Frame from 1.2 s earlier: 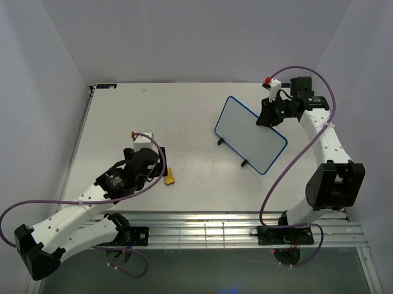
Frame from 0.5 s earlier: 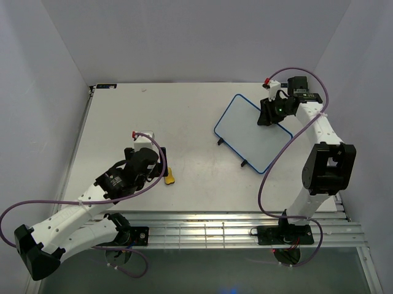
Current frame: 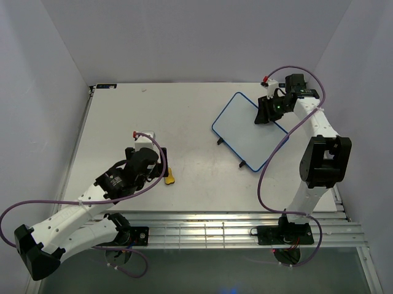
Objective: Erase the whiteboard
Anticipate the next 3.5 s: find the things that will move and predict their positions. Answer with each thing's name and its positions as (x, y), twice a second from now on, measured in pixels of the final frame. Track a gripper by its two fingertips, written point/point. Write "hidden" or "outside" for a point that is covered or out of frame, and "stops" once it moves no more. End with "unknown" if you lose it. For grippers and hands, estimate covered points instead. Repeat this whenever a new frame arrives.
robot's left gripper: (144, 163)/(165, 163) (144, 163)/(166, 163) (139, 161)/(161, 160) (121, 159)/(142, 151) (104, 140)/(127, 131) (93, 143)/(118, 136) (97, 148)/(122, 141) (98, 145)/(122, 138)
robot's right gripper: (255, 122)/(261, 120) (259, 124)/(272, 120) (263, 118)/(280, 114) (270, 125)/(290, 125) (275, 142)/(298, 142) (284, 153)/(308, 154) stops

